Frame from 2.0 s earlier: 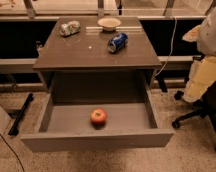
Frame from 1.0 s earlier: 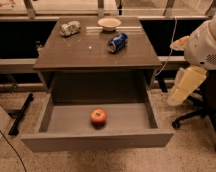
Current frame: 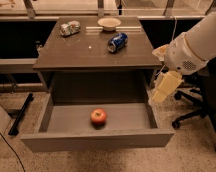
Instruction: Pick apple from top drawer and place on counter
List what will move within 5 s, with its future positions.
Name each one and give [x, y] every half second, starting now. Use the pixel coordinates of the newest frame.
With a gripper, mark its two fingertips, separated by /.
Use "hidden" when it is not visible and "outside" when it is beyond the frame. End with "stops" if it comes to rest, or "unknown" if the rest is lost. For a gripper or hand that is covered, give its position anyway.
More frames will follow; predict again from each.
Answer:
robot gripper: [153, 103]/[153, 53] [139, 108]/[141, 62] [129, 112]/[132, 71] [125, 113]/[129, 73] [121, 113]/[125, 74] [117, 114]/[122, 76] [114, 114]/[120, 78] [110, 116]/[117, 83] [105, 120]/[114, 89] [98, 124]/[108, 96] [96, 123]/[105, 100]

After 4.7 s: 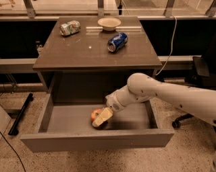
red apple: [99, 117] [100, 115] [101, 113] [103, 107] [107, 96] [112, 84] [115, 75] [116, 70] [113, 69] [110, 65] [106, 60]
robot gripper: [95, 125]/[106, 98] [96, 122]/[104, 100] [96, 119]/[102, 103] [98, 113]/[102, 100] [103, 103]/[106, 88] [108, 93]/[111, 75] [110, 85]/[114, 65] [111, 80]/[115, 61] [107, 78]/[112, 60] [103, 73]/[109, 56] [99, 68]/[106, 52]

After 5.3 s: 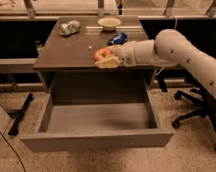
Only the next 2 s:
red apple: [103, 57] [100, 52] [96, 49] [92, 49] [90, 49]
robot gripper: [97, 64]/[103, 49] [94, 60]/[100, 45] [91, 56]/[97, 42] [88, 56]/[93, 43] [86, 56]/[91, 43]

